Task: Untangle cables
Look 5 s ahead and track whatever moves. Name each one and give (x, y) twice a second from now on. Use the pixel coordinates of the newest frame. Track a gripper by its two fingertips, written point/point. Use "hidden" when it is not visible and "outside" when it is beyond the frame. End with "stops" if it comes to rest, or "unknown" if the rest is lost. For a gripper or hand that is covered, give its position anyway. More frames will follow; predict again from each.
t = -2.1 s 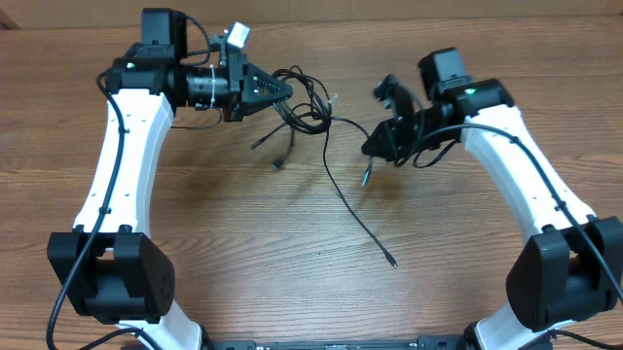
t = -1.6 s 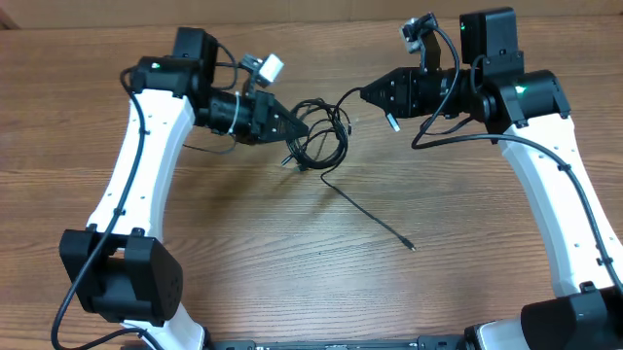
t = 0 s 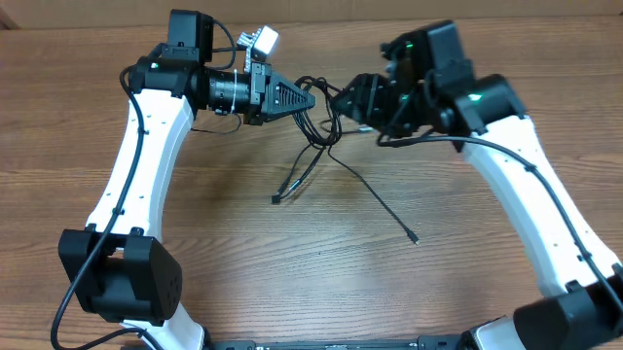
black cable with silver plugs: (317, 126) (318, 131) (323, 130) (321, 138) (300, 163) (290, 145) (290, 135) (290, 136) (290, 136) (290, 136) (298, 125)
black cable with black plugs: (333, 156) (333, 157) (335, 157) (337, 163) (313, 179) (307, 165) (306, 159) (306, 159) (306, 159) (306, 159) (312, 155)
robot's left gripper: (313, 100)/(314, 100) (314, 114)/(314, 114) (315, 109)/(315, 109) (315, 110)/(315, 109) (301, 139)/(303, 138) (291, 161)/(301, 166) (275, 121)/(297, 121) (285, 129)/(307, 126) (280, 106)/(305, 106) (272, 99)/(297, 99) (280, 105)/(280, 105)
robot's right gripper: (333, 106)/(357, 117) (368, 122)/(394, 129) (352, 118)/(377, 122) (345, 105)/(368, 110) (353, 119)/(377, 122) (355, 135)/(381, 135) (364, 136)/(393, 136) (367, 138)/(397, 138) (367, 139)/(399, 139) (367, 139)/(400, 139) (365, 132)/(397, 132)

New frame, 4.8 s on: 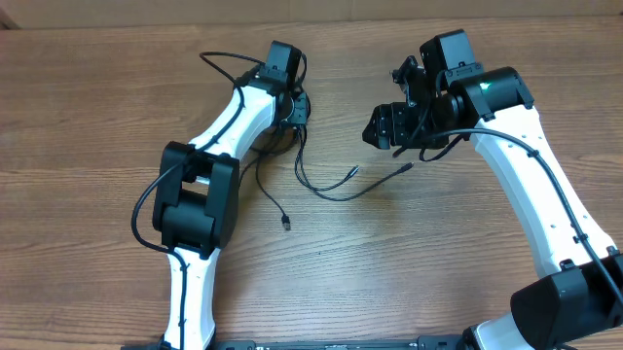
black cable with silver plugs: (290, 136) (311, 109) (310, 130) (311, 143) (313, 151) (315, 157) (319, 172) (316, 163) (331, 168) (346, 172) (358, 178)
black cable with black plugs: (306, 159) (321, 149) (321, 158) (321, 163) (323, 166) (325, 167) (325, 175) (327, 167) (322, 168) (317, 169) (313, 172)
robot's left gripper: (289, 114)/(289, 114) (292, 71)/(292, 71) (306, 89)/(306, 89) (312, 112)/(312, 112) (313, 117)/(313, 117) (318, 136)/(318, 136) (326, 130)/(326, 130) (321, 117)/(321, 117) (291, 115)/(291, 115) (211, 119)/(228, 116) (292, 108)/(314, 113)
robot's right gripper: (367, 138)/(400, 138) (355, 131)/(386, 131) (333, 138)/(361, 135) (337, 113)/(353, 109) (351, 107)/(366, 107) (365, 102)/(389, 91) (343, 143)/(353, 129) (345, 138)/(348, 132) (371, 138)/(372, 138) (396, 129)/(396, 129) (358, 148)/(358, 148)

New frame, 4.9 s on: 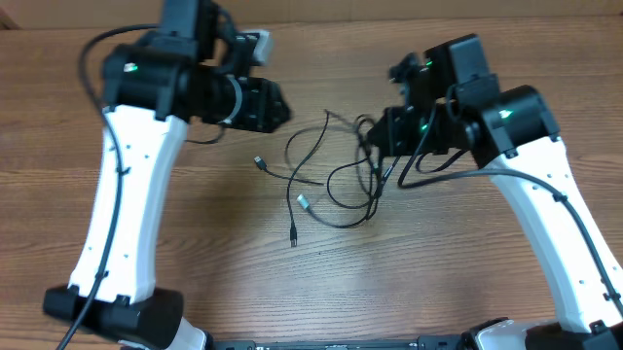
black cable with silver plugs: (358, 175) (358, 191) (358, 206) (357, 192) (358, 183) (351, 184) (357, 184) (371, 198) (375, 220) (397, 220) (401, 220)
black cable with black plugs: (313, 170) (311, 180) (308, 191) (309, 185) (310, 181) (312, 176) (320, 171) (330, 177) (336, 188) (348, 185) (350, 185)
robot's left gripper: (272, 113)/(295, 115) (324, 111)/(342, 123) (338, 132)/(349, 149) (318, 115)/(330, 131) (346, 113)/(357, 135) (359, 89)/(372, 104) (365, 87)/(381, 93) (298, 101)/(322, 98) (299, 115)/(325, 114) (389, 147)/(414, 155) (408, 201)/(433, 212)
robot's right gripper: (369, 140)/(369, 140) (352, 146)/(352, 146) (354, 148)/(354, 148) (358, 146)/(358, 146) (357, 143)/(357, 143) (351, 145)/(351, 145) (357, 143)/(357, 143) (368, 151)/(368, 151) (351, 155)/(386, 164) (509, 114)/(538, 146) (516, 117)/(546, 148)

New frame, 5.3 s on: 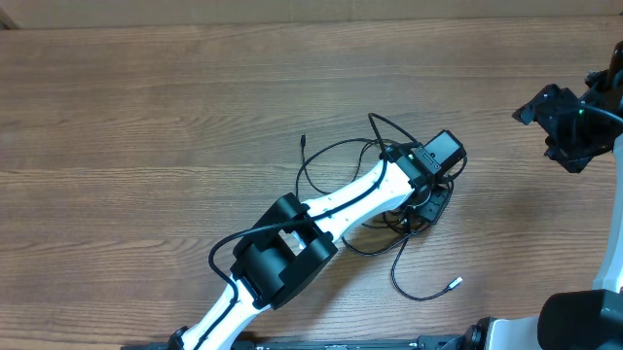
black cable with silver plugs: (401, 220) (401, 220) (396, 214) (356, 173) (313, 128) (300, 113) (287, 98) (286, 115) (322, 165) (331, 165) (333, 170)
black cable with black plugs: (350, 185) (350, 185) (350, 183) (340, 162) (329, 140) (344, 137) (359, 135) (358, 142) (357, 155) (357, 147) (358, 154)
robot's left gripper: (410, 200)/(435, 211) (418, 204)/(435, 213) (410, 214)/(410, 214) (360, 99)/(360, 99) (325, 79)/(325, 79) (326, 79)/(326, 79) (180, 43)/(180, 43) (165, 72)/(172, 69) (259, 119)/(273, 117) (346, 131)/(363, 136) (357, 141)/(373, 141)
robot's right gripper: (516, 117)/(546, 148) (513, 115)/(543, 146) (510, 115)/(540, 145) (447, 113)/(480, 132) (374, 112)/(404, 119) (378, 131)/(380, 132) (452, 142)/(452, 142) (423, 135)/(423, 135) (398, 132)/(398, 132) (394, 88)/(394, 88) (395, 95)/(395, 95)

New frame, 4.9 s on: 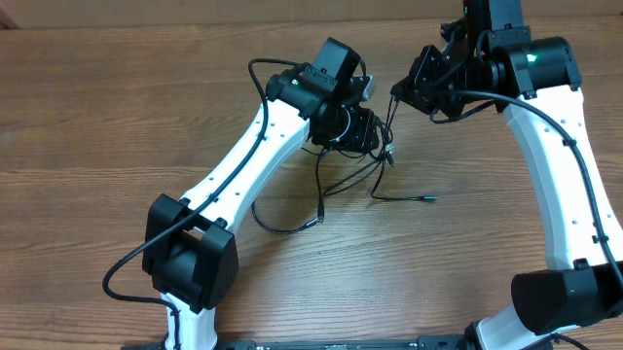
black cable with silver plugs: (333, 169) (333, 171) (311, 159) (308, 158) (315, 145) (317, 144) (312, 136) (310, 132) (306, 120) (274, 110) (276, 118)
black cable with black plugs: (358, 154) (358, 156) (346, 147) (336, 152) (340, 144) (339, 144) (332, 138) (326, 135) (324, 132) (288, 127) (294, 133)
robot's left gripper: (357, 142)/(375, 143) (375, 141)/(375, 141) (333, 119)/(333, 119) (334, 111)/(334, 111) (342, 89)/(342, 89) (346, 91)/(346, 91) (351, 91)/(351, 91) (352, 89)/(352, 89) (343, 63)/(343, 63) (266, 47)/(266, 47) (291, 72)/(291, 72)
robot's right gripper: (395, 94)/(395, 94) (403, 105)/(403, 105) (419, 137)/(419, 137) (381, 109)/(416, 116) (360, 109)/(385, 109) (351, 104)/(371, 105) (353, 103)/(360, 104) (341, 97)/(351, 100) (361, 128)/(361, 128) (419, 132)/(421, 133) (351, 107)/(369, 97)

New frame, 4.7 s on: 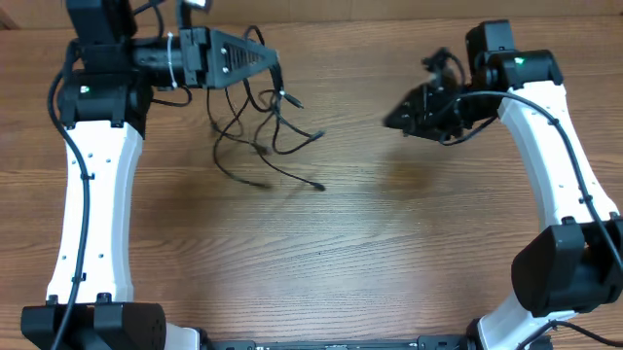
black cable with silver plugs: (260, 109) (287, 123) (301, 130) (355, 135) (360, 142) (341, 141) (319, 138) (311, 142) (310, 140) (310, 140) (312, 133)
black cable with black plugs: (269, 124) (311, 139) (327, 147) (368, 165) (373, 174) (362, 170) (350, 163) (347, 163) (344, 163) (343, 163) (348, 157)
robot's left gripper: (277, 59)/(277, 59) (303, 79)/(303, 80) (326, 83)/(326, 83) (274, 58)/(274, 58) (285, 98)/(295, 97) (324, 103)/(341, 105) (344, 110)/(344, 110) (342, 110)/(342, 110) (338, 106)/(338, 106) stops
robot's right gripper: (378, 122)/(394, 127) (337, 100)/(354, 84) (319, 85)/(326, 84) (395, 106)/(395, 106) (390, 118)/(390, 118) (357, 122)/(357, 122) (362, 129)/(374, 133) (348, 121)/(361, 124) (326, 139)/(339, 140) (320, 144)/(333, 145) (344, 142)/(344, 142)

